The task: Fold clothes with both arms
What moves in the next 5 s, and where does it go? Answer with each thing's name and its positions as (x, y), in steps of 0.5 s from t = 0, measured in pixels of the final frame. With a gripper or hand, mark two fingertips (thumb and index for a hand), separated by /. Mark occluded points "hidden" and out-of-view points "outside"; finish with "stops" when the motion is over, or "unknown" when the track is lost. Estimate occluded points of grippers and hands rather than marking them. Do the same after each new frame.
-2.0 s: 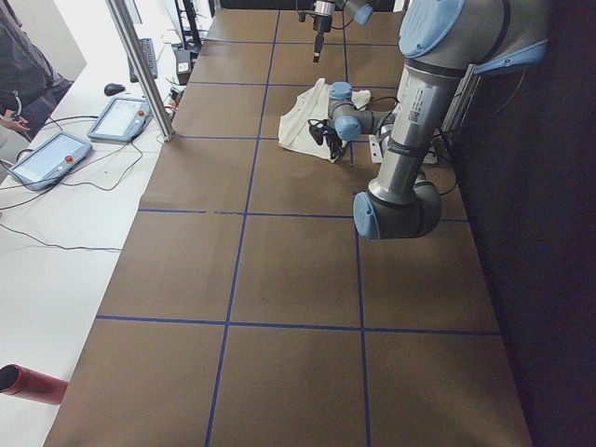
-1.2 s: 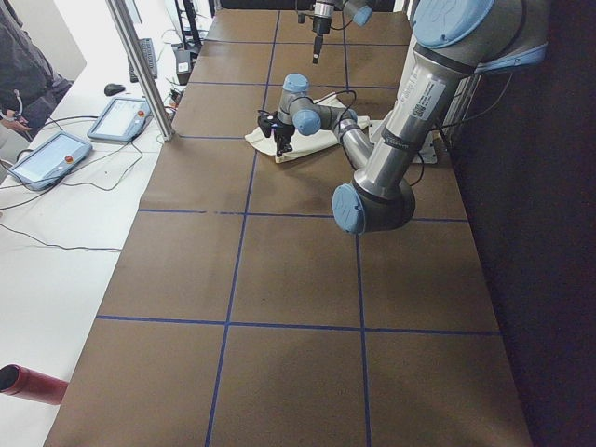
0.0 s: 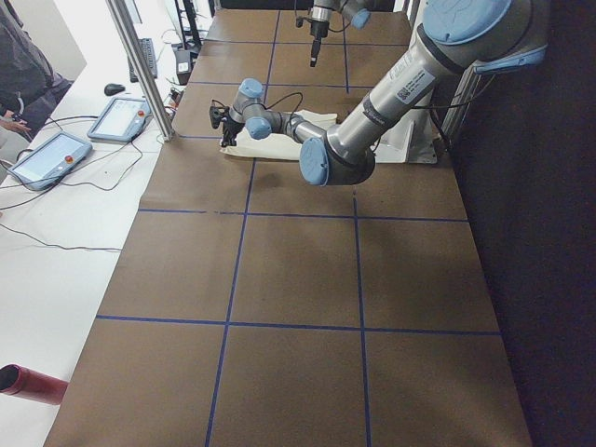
green-handled reacher stick: (19, 102) (18, 98) (18, 95) (16, 94) (13, 94) (18, 83) (24, 71) (27, 64) stops
person's hand: (21, 119)/(30, 128) outside outside outside outside outside outside outside outside (6, 11)/(8, 18) (8, 12)/(11, 20)
robot's left gripper: (224, 147)/(223, 146) (214, 150)/(211, 136) (244, 140)/(240, 121) (279, 132)/(277, 113) (288, 135)/(285, 116) stops
robot's right gripper: (312, 67)/(314, 64) (309, 72)/(311, 68) (310, 84)/(311, 76) (321, 111)/(319, 98) (326, 123)/(324, 109) (326, 123)/(324, 108) (322, 118)/(320, 102) (315, 107)/(313, 92) (307, 99)/(305, 85) (297, 113)/(295, 99) (298, 119)/(296, 104)

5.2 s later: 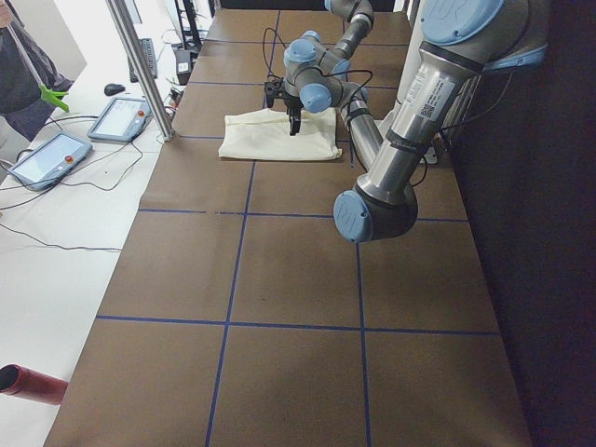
green-handled reacher stick: (28, 64) (30, 64) (31, 64) (32, 62) (33, 59) (33, 57) stops
person's hand: (9, 13)/(12, 21) (13, 18)/(16, 27) (16, 23)/(21, 33) (20, 29)/(25, 38) (23, 34)/(29, 42) (29, 40)/(36, 49) (36, 47)/(43, 55) (40, 51)/(47, 59) (44, 56)/(50, 63) (47, 62)/(53, 68) (45, 62)/(52, 68)
robot's left gripper: (292, 135)/(289, 116) (292, 133)/(289, 114) (295, 132)/(292, 113) (306, 132)/(302, 114) (339, 140)/(331, 125) (340, 154)/(331, 141) (339, 160)/(330, 148) (335, 157)/(332, 153) (333, 150)/(332, 149) stops
robot's right gripper: (299, 119)/(297, 104) (296, 116)/(295, 101) (287, 98)/(285, 84) (284, 93)/(282, 81) (291, 87)/(290, 78) (292, 85)/(291, 77) (292, 86)/(291, 77) (292, 86)/(291, 77) (293, 86)/(293, 78) (306, 100)/(310, 90) (324, 116)/(331, 107)

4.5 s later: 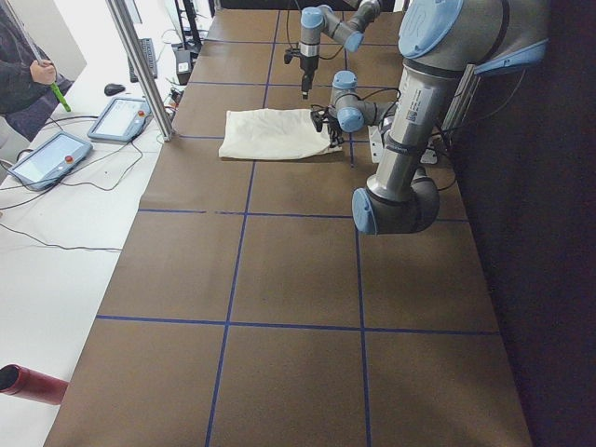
cream cloth garment: (280, 134) (280, 134) (280, 134) (280, 134) (280, 134) (280, 134) (281, 133) (283, 132) (291, 133) (294, 135) (279, 136)
green-handled reacher stick: (37, 56) (37, 56) (37, 56) (36, 56) (33, 57) (30, 55) (23, 57) (13, 64) (12, 82) (13, 97) (16, 93)
person's hand: (47, 62)/(53, 68) (45, 62)/(52, 68) (44, 62)/(51, 69) (41, 60)/(48, 68) (35, 58)/(43, 65) (31, 52)/(38, 59) (22, 46)/(28, 54) (9, 44)/(13, 53) outside outside outside
robot's left gripper: (332, 147)/(332, 146) (331, 146)/(330, 145) (330, 146)/(330, 145) (330, 145)/(330, 144) (330, 145)/(330, 144) (330, 145)/(330, 144) (330, 145)/(329, 144) (334, 141)/(334, 139) (352, 134)/(352, 133) (339, 131)/(338, 130) (284, 134)/(284, 133)
robot's right gripper: (306, 100)/(310, 90) (324, 116)/(331, 107) (326, 120)/(335, 110) (327, 121)/(336, 111) (328, 122)/(334, 114) (329, 121)/(332, 116) (328, 118)/(329, 118) (332, 111)/(332, 110) (344, 103)/(345, 102) (324, 104)/(324, 103) (283, 104)/(284, 103)

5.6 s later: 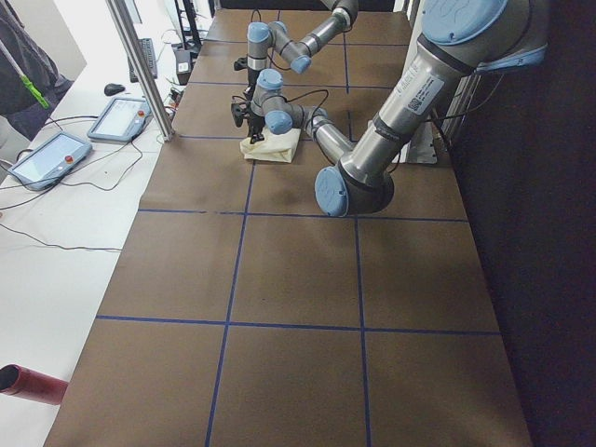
green-handled reacher stick: (18, 72) (36, 66) (53, 61) (53, 60) (53, 59) (55, 59) (56, 57) stops
person's hand: outside outside (16, 0)/(22, 3) (23, 0)/(29, 3) (30, 1)/(36, 5) (36, 3)/(42, 9) (40, 7)/(47, 13) (43, 10)/(51, 17) (45, 13)/(53, 21) (47, 16)/(55, 24) (49, 20)/(58, 28)
robot's left gripper: (253, 143)/(251, 138) (252, 145)/(248, 126) (269, 151)/(264, 131) (284, 151)/(279, 131) (299, 154)/(294, 134) (307, 155)/(304, 134) (279, 174)/(281, 151) (229, 228)/(242, 207) (222, 313)/(245, 288) (237, 352)/(254, 319) (240, 322)/(249, 290)
robot's right gripper: (256, 110)/(258, 109) (244, 102)/(256, 97) (237, 85)/(249, 79) (236, 78)/(245, 71) (234, 77)/(244, 70) (234, 76)/(243, 69) (242, 57)/(247, 49) (270, 30)/(269, 20) (294, 9)/(291, 2) (297, 7)/(294, 0) (297, 6)/outside

